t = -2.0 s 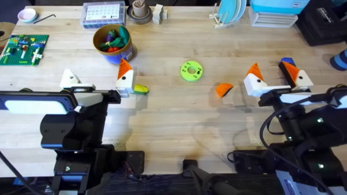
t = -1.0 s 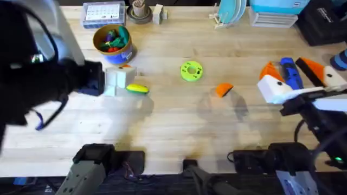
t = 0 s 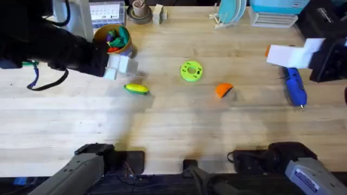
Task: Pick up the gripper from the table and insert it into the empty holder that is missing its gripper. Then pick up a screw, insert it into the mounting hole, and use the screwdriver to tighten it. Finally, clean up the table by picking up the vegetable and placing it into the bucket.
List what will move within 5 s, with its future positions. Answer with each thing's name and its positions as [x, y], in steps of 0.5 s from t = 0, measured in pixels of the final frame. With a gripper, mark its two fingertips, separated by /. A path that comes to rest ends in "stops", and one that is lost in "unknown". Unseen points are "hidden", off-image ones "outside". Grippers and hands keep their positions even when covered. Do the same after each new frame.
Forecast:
left gripper: [103, 66]/[133, 61] [108, 56]/[129, 68] [130, 76]/[154, 101] [126, 77]/[142, 94] [111, 60]/[136, 67] [93, 39]/[131, 34] [94, 30]/[139, 22] [108, 30]/[155, 24] [110, 37]/[161, 37] [108, 45]/[165, 54] [109, 52]/[166, 65]

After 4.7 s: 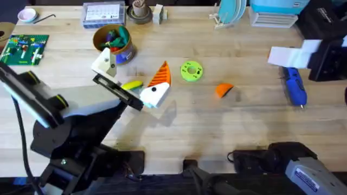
left gripper: [107, 48]/[166, 61] [111, 55]/[166, 67] [115, 62]/[166, 74] [119, 69]/[166, 80] [132, 73]/[176, 94] [145, 76]/[185, 107] [150, 79]/[188, 114] stops
right gripper: [269, 51]/[292, 52] [269, 51]/[292, 52] [269, 51]/[292, 52] [269, 51]/[292, 52] [269, 51]/[292, 52] [269, 51]/[292, 52] [269, 51]/[292, 52] [268, 55]/[290, 55] [249, 73]/[272, 70] [226, 85]/[248, 77] [218, 90]/[237, 81]

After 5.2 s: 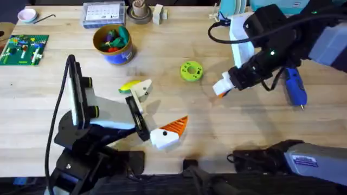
orange gripper fingertip: [224, 90] [225, 90] [226, 91] [213, 80] [199, 69] [183, 77] [169, 88] [160, 91] [159, 92] [156, 89] [150, 86]
left gripper: [151, 80]/[188, 115] [151, 80]/[188, 115] [151, 80]/[188, 115] [151, 80]/[188, 115] [151, 80]/[188, 115] [151, 80]/[188, 115] [151, 80]/[188, 115] [151, 80]/[188, 115] [150, 79]/[187, 115] [149, 77]/[186, 113] [143, 75]/[183, 105]
right gripper: [219, 93]/[236, 84] [222, 92]/[233, 86] [226, 92]/[230, 89] [214, 80]/[218, 79] [202, 68]/[205, 70] [187, 75]/[190, 80] [173, 84]/[178, 91] [166, 87]/[171, 93] [164, 87]/[169, 94] [161, 84]/[166, 91] [154, 81]/[160, 88]

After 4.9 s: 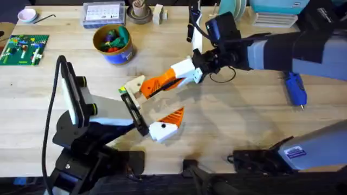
orange gripper fingertip: [152, 87] [145, 83] [143, 85] [142, 85] [143, 85] [147, 87] [150, 89] [153, 90] stops
left gripper: [144, 75]/[184, 106] [137, 73]/[179, 98] [139, 74]/[181, 100] [141, 75]/[182, 102] [143, 76]/[183, 103] [153, 80]/[185, 108] [163, 84]/[187, 112] [171, 87]/[188, 115] stops
right gripper: [156, 82]/[162, 89] [149, 77]/[155, 85] [146, 78]/[152, 86] [144, 79]/[150, 87] [145, 77]/[151, 85] [151, 65]/[157, 73] [158, 53]/[164, 61] [166, 43]/[173, 52] [190, 26]/[204, 35] [215, 22]/[233, 29] [216, 55]/[233, 54]

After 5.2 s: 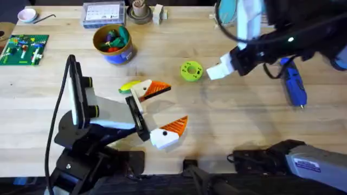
right gripper: [209, 75]/[227, 69] [204, 75]/[216, 70] [198, 75]/[206, 71] [196, 74]/[201, 71] [197, 73]/[199, 71] [198, 71]/[201, 70] [201, 71]/[203, 69] [187, 59]/[189, 58] [160, 59]/[162, 60] [144, 74]/[146, 76] [143, 84]/[145, 85]

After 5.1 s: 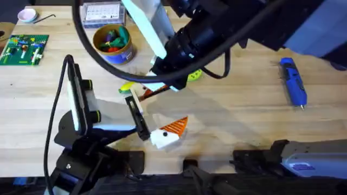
orange gripper fingertip: [153, 90] [153, 90] [153, 90] [153, 90] [153, 90] hidden [155, 92] [157, 96] [161, 103] stops
small black screw: hidden hidden hidden hidden hidden hidden [146, 90] [148, 95] [151, 102] stops
left gripper: [171, 87]/[188, 116] [171, 87]/[188, 116] [171, 87]/[188, 116] [171, 87]/[188, 116] [171, 87]/[188, 116] [171, 87]/[188, 116] [172, 89]/[187, 114] [175, 93]/[184, 108] [178, 100]/[179, 101] stops
right gripper: [143, 86]/[145, 87] [144, 87]/[146, 88] [144, 87]/[146, 88] [144, 88]/[146, 88] [144, 88]/[146, 88] [140, 93]/[148, 85] [144, 78]/[161, 67] [197, 43]/[217, 39] [278, 5]/[296, 11] [306, 44]/[330, 47] [292, 57]/[320, 62]

